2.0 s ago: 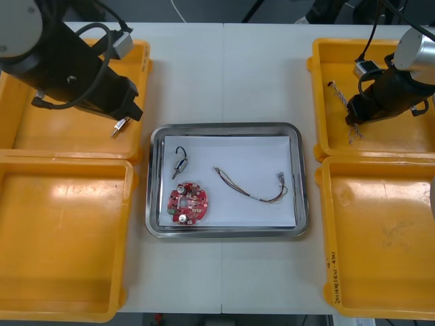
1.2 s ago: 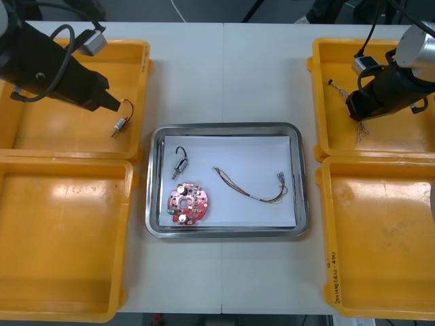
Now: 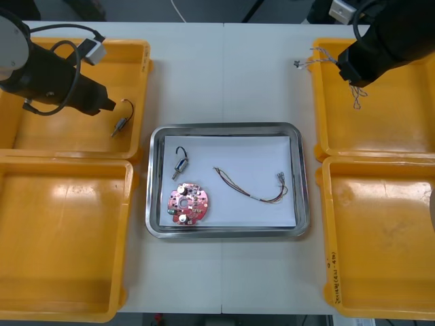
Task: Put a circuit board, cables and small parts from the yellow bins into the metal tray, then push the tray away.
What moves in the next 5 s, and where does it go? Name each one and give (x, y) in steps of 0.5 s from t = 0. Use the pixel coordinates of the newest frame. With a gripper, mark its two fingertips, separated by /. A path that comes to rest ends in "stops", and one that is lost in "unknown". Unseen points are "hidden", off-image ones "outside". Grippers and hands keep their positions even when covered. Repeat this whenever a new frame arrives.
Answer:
gray twisted cable: (334, 75) (287, 115) (258, 134) (250, 151) (251, 154) (249, 153) (254, 149) stops
small metal part with long wire: (122, 121) (122, 121) (122, 121) (122, 121) (122, 122) (118, 123) (112, 114) (112, 113) (115, 113) (139, 120) (165, 134)
robot's left gripper: (114, 107)/(99, 99) (123, 123)/(109, 114) (130, 131)/(116, 121) (127, 127)/(122, 124) (127, 127)/(123, 124) (119, 127)/(115, 125) (115, 119)/(111, 116) (115, 118)/(110, 116) (114, 120)/(108, 117) (140, 122)/(133, 121) (167, 138)/(160, 137)
robot's right gripper: (345, 77)/(345, 77) (299, 115)/(299, 114) (266, 135)/(266, 134) (251, 150)/(252, 149) (255, 149)/(255, 149) (255, 154)/(255, 154) (257, 161)/(261, 141) (258, 161)/(261, 140) (267, 165)/(270, 143) (280, 144)/(293, 123) (328, 146)/(350, 138)

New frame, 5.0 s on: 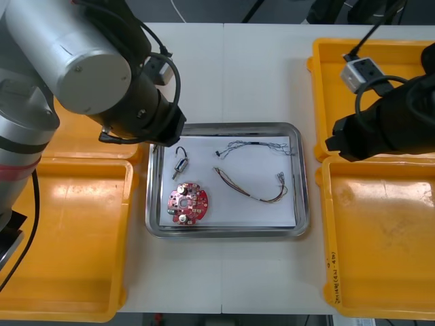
small metal part with long wire: (165, 134) (194, 155) (203, 163) (201, 162) stops
robot's left gripper: (167, 138)/(160, 137) (196, 160)/(189, 159) (208, 166)/(202, 165) (205, 166)/(200, 165) (212, 165)/(193, 161) (208, 157)/(187, 154) (176, 135)/(152, 136) (127, 115)/(104, 115) (70, 134)/(46, 136) (38, 159)/(12, 156) (24, 175)/outside
robot's right gripper: (328, 146)/(350, 138) (395, 160)/(421, 158) (415, 181)/outside (420, 184)/outside (420, 184)/outside (416, 185)/outside (397, 182)/(422, 182) (344, 166)/(366, 159) (282, 179)/(301, 165) (255, 226)/(263, 202) (227, 235)/(232, 212)

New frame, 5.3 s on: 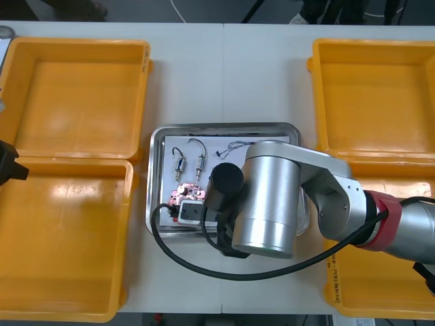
gray twisted cable: (254, 148) (254, 148) (254, 148) (256, 148) (258, 141) (259, 125) (255, 107) (254, 92) (256, 79) (254, 68) (252, 57)
small metal part with long wire: (199, 160) (199, 160) (199, 160) (201, 159) (203, 151) (204, 133) (201, 116) (201, 101) (204, 85) (204, 73) (202, 63)
small metal part with short wire: (179, 164) (179, 164) (179, 164) (182, 163) (185, 154) (187, 136) (185, 119) (185, 103) (188, 87) (188, 75) (186, 64)
red circuit board: (188, 204) (188, 204) (188, 204) (188, 202) (189, 192) (190, 173) (188, 154) (188, 137) (190, 120) (189, 108) (188, 96)
multicolored cable: hidden (251, 187) (251, 187) (252, 187) (253, 179) (252, 160) (249, 142) (248, 125) (249, 110) (248, 97) (246, 86)
metal tray: (227, 180) (227, 180) (227, 180) (228, 180) (229, 172) (229, 153) (226, 134) (225, 117) (227, 101) (226, 88) (224, 76)
robot's right gripper: (228, 240)/(231, 216) (229, 244)/(230, 221) (229, 245)/(230, 222) (228, 239)/(228, 230) (227, 227)/(228, 220) (226, 204)/(227, 198) (224, 187)/(224, 181) (223, 167)/(224, 161) (225, 147)/(225, 142) (219, 133)/(220, 128) (221, 120)/(221, 115)

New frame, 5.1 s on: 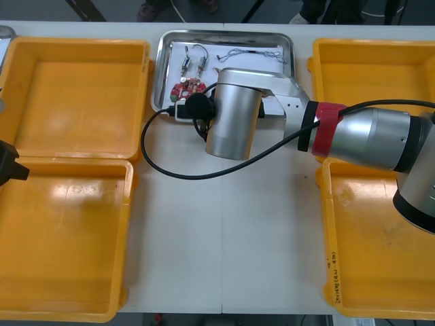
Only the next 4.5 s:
gray twisted cable: (251, 55) (254, 49) (256, 45) stops
small metal part with long wire: (202, 60) (204, 54) (206, 50) stops
small metal part with short wire: (186, 62) (189, 55) (191, 51) stops
red circuit board: (188, 94) (191, 86) (193, 81) stops
multicolored cable: (246, 84) (249, 77) (250, 73) stops
metal tray: (224, 74) (226, 68) (228, 65) stops
robot's right gripper: (221, 117)/(222, 112) (223, 106)/(224, 102) (226, 113)/(228, 92) (230, 119)/(238, 99) (261, 130)/(277, 113) (288, 117)/(310, 111) (366, 137)/(391, 136) (417, 165)/outside (421, 178)/outside (419, 180)/outside

